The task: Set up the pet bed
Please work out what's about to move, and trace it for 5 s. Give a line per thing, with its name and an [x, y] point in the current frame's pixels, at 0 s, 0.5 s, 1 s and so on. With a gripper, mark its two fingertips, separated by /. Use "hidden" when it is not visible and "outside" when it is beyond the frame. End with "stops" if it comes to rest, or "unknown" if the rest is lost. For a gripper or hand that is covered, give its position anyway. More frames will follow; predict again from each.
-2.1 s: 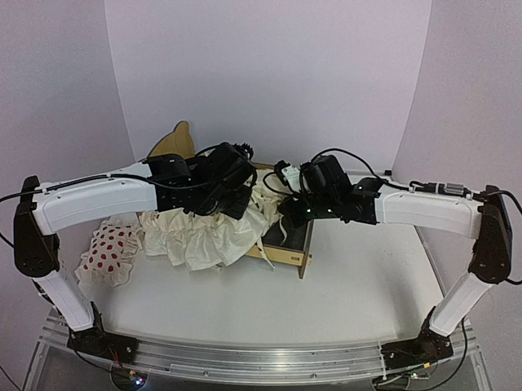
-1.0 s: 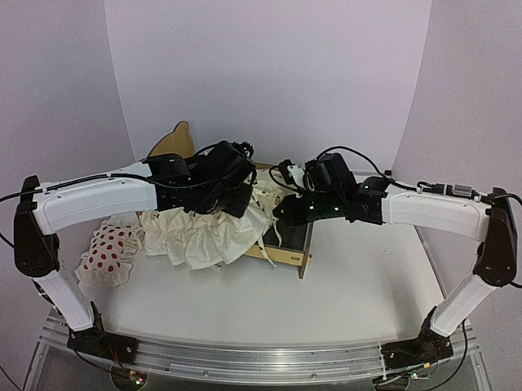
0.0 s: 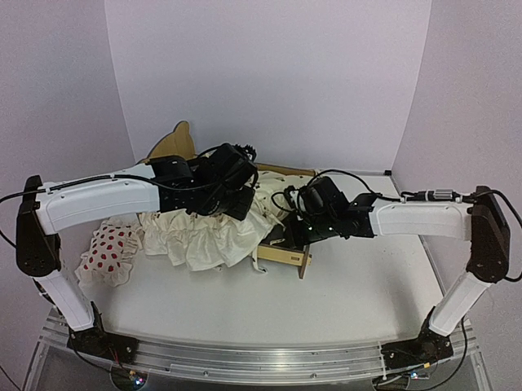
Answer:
cream bear-print ruffled cushion: [223, 214] [222, 211] [221, 207] [219, 200] [220, 192] [222, 195] [223, 203] [222, 207] stops
robot's left gripper: [239, 196]/[239, 197] [233, 192]/[234, 192] [232, 183]/[232, 183] [222, 169]/[222, 169] [213, 160]/[213, 160] [220, 164]/[220, 164] [232, 177]/[232, 177] [234, 180]/[234, 180] [233, 184]/[233, 184] [238, 189]/[238, 189] [239, 190]/[239, 190]
robot's right gripper: [285, 235]/[285, 235] [265, 217]/[265, 217] [288, 236]/[288, 236] [262, 213]/[262, 213] [263, 220]/[263, 220] [282, 227]/[282, 227] [297, 235]/[297, 235] [278, 243]/[278, 243] [285, 245]/[293, 244] [290, 264]/[304, 261] [269, 287]/[284, 282]

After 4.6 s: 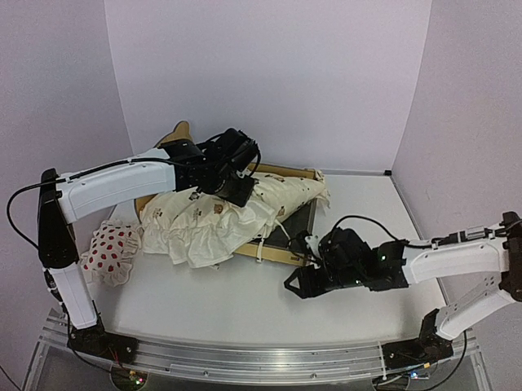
cream bear-print ruffled cushion: [223, 210] [223, 210] [223, 210] [223, 209] [222, 207] [220, 206] [219, 205] [219, 205] [218, 204] [215, 202] [213, 200]
wooden pet bed frame: [224, 204] [224, 203] [224, 202] [222, 199] [220, 194] [219, 193] [219, 193] [218, 192] [216, 190] [213, 188] [210, 187]
robot's left gripper: [239, 189]/[239, 190] [238, 190]/[239, 190] [238, 190]/[238, 190] [238, 190]/[238, 190] [235, 189]/[235, 189] [233, 188]/[234, 188] [231, 188]/[231, 188] stops
robot's right gripper: [286, 283]/[300, 279] [268, 284]/[283, 279] [262, 268]/[279, 263] [267, 258]/[282, 255] [268, 246]/[273, 245] [272, 253]/[272, 253] [268, 258]/[274, 255] [261, 249]/[273, 246] [259, 239]/[272, 238] [258, 231]/[261, 231] [264, 241]/[264, 241]

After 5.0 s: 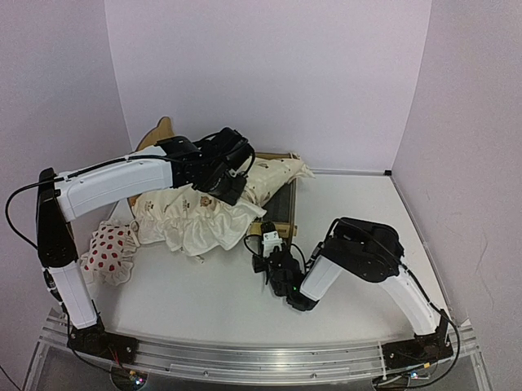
cream bear-print ruffled cushion: [213, 200] [215, 204] [217, 206] [221, 204] [223, 202] [223, 205] [223, 208] [223, 207] [223, 206] [223, 199] [224, 197]
robot's left gripper: [228, 188]/[228, 188] [231, 190]/[231, 190] [244, 205]/[244, 205] [258, 203]/[259, 203] [267, 197]/[273, 199] [263, 186]/[288, 196] [274, 144]/[305, 156] [269, 176]/[294, 188] [281, 182]/[281, 183] [274, 152]/[274, 152] [269, 138]/[270, 138]
robot's right gripper: [262, 238]/[262, 238] [268, 253]/[268, 253] [276, 268]/[276, 268] [279, 277]/[279, 277] [284, 274]/[284, 274] [283, 274]/[283, 274] [281, 277]/[281, 277] [277, 278]/[277, 278] [275, 278]/[275, 278] [273, 278]/[273, 278] [271, 277]/[271, 277]

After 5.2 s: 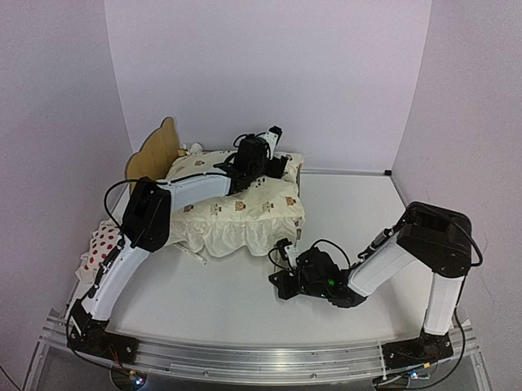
robot's left gripper: [264, 152]/[284, 160] [255, 116]/[283, 126] [236, 211]/[255, 220] [245, 260]/[260, 269] [253, 263]/[271, 275] [250, 230]/[268, 241] [239, 217]/[263, 228] [229, 259]/[250, 270] [244, 270]/[260, 278] [249, 261]/[265, 268] [248, 261]/[264, 267]
robot's right gripper: [271, 278]/[271, 278] [272, 278]/[272, 278] [282, 285]/[282, 285] [290, 292]/[290, 292] [291, 300]/[291, 300] [283, 301]/[292, 299] [287, 285]/[302, 279] [291, 272]/[304, 268] [284, 277]/[296, 275] [286, 264]/[297, 265] [285, 260]/[292, 261]

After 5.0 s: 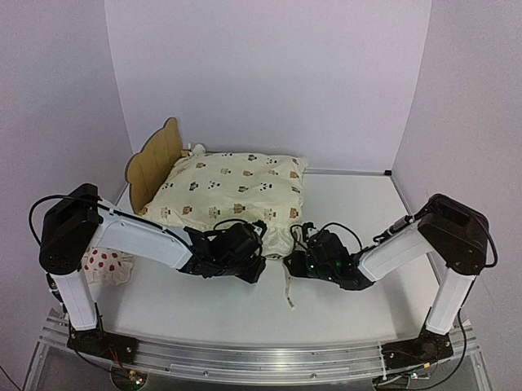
robot's left gripper: [248, 261]/[264, 267] [244, 262]/[259, 269] [243, 261]/[258, 268] [243, 261]/[258, 268] [242, 261]/[257, 268] [246, 259]/[261, 267] [266, 267]/[284, 278] [279, 283]/[297, 294] [284, 288]/[289, 291] [271, 292]/[272, 292] [275, 293]/[275, 293]
robot's right gripper: [285, 260]/[292, 261] [278, 251]/[285, 253] [270, 253]/[279, 256] [275, 247]/[277, 248] [286, 254]/[286, 254] [296, 251]/[296, 251] [319, 251]/[321, 251] [318, 262]/[329, 259] [317, 261]/[333, 257] [307, 269]/[324, 271] [303, 264]/[308, 267]

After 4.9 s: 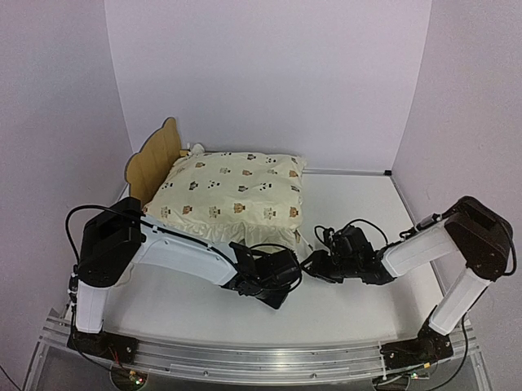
robot's left gripper: [275, 293]/[275, 293] [271, 286]/[271, 286] [263, 276]/[275, 282] [277, 285]/[293, 294] [280, 291]/[289, 296] [272, 292]/[272, 292] [262, 279]/[262, 279] [281, 291]/[281, 292] [289, 308]/[290, 308] [289, 311]/[298, 317] [263, 287]/[285, 299]
robot's right gripper: [301, 265]/[312, 270] [317, 259]/[317, 259] [327, 255]/[327, 255] [333, 248]/[333, 248] [334, 250]/[334, 250] [330, 254]/[330, 254] [303, 262]/[303, 262] [298, 277]/[298, 277] [295, 273]/[295, 273] [289, 273]/[289, 273] [290, 272]/[293, 275]

